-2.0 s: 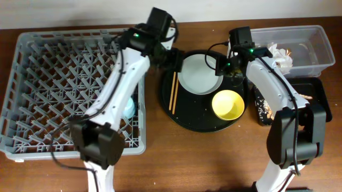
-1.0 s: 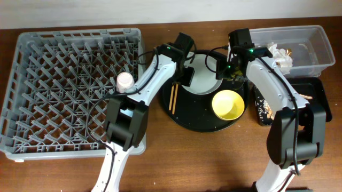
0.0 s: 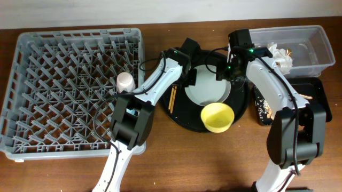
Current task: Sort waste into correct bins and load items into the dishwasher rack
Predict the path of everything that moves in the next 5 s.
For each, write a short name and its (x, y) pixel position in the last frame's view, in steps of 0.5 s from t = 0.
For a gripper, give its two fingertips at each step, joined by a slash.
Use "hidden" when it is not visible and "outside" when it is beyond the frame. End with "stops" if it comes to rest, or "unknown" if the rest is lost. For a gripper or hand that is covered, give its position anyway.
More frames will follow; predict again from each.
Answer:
grey plate: (208, 85) (186, 61) (130, 32) (104, 42) (100, 46) (100, 49) hidden (100, 50) stops
robot's left gripper: (186, 83)/(186, 83) (164, 54)/(164, 54) (112, 29)/(112, 29) (68, 32)/(68, 32) (71, 36)/(71, 36) (76, 38)/(89, 40) (112, 39)/(136, 43) (191, 110)/(206, 115) (206, 114)/(206, 114) (197, 107)/(211, 111) (208, 110)/(220, 115)
robot's right gripper: (219, 75)/(233, 76) (220, 74)/(237, 77) (220, 71)/(237, 76) (215, 74)/(233, 78) (215, 74)/(233, 78) (215, 74)/(233, 78) (220, 75)/(238, 80) (241, 73)/(261, 81) stops

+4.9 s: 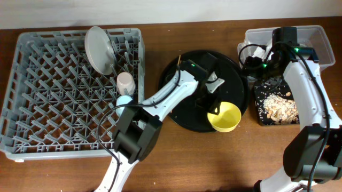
yellow bowl: (224, 117) (218, 119) (143, 101) (68, 83) (74, 87) (81, 90) (93, 96) (100, 99) stops
robot's left gripper: (207, 107)/(219, 112) (211, 115)/(211, 115) (167, 62)/(167, 62) (58, 86)/(58, 86) (69, 84)/(69, 84) (75, 89)/(75, 89) (84, 86)/(95, 89) (104, 71)/(124, 72) (168, 76)/(185, 78) (176, 81)/(183, 83) (180, 82)/(180, 82)
robot's right gripper: (241, 73)/(261, 82) (241, 74)/(261, 82) (241, 74)/(261, 82) (221, 67)/(242, 72) (221, 67)/(243, 72) (221, 67)/(243, 72) (221, 67)/(243, 72) (219, 67)/(241, 73) (230, 70)/(252, 78) (232, 73)/(255, 80) (233, 73)/(256, 80)

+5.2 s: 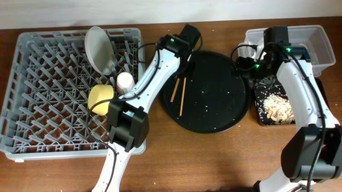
wooden chopstick: (179, 76) (144, 65) (136, 66) stops
wooden chopstick: (183, 89) (182, 89) (180, 89) (179, 90) (162, 82) (133, 67) (136, 68) stops
robot's left gripper: (181, 73)/(181, 74) (134, 56)/(135, 56) (143, 56)/(159, 57) (176, 83)/(184, 85) (165, 64)/(165, 64) (132, 61)/(134, 61) (113, 47)/(132, 46) (104, 44)/(135, 41) stops
robot's right gripper: (233, 73)/(256, 80) (233, 73)/(256, 80) (233, 73)/(256, 80) (233, 73)/(256, 80) (233, 73)/(256, 80) (233, 73)/(256, 80) (237, 70)/(259, 77) (257, 100)/(290, 101) (239, 116)/(268, 111) (238, 118)/(265, 114) (238, 118)/(265, 114)

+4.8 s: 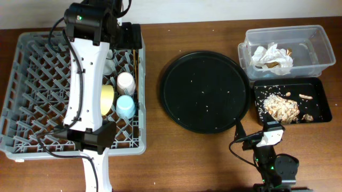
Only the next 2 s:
robot's left gripper: (105, 44)/(135, 41) outside (88, 98)/(119, 104) (90, 120)/(120, 124) (90, 120)/(119, 124)

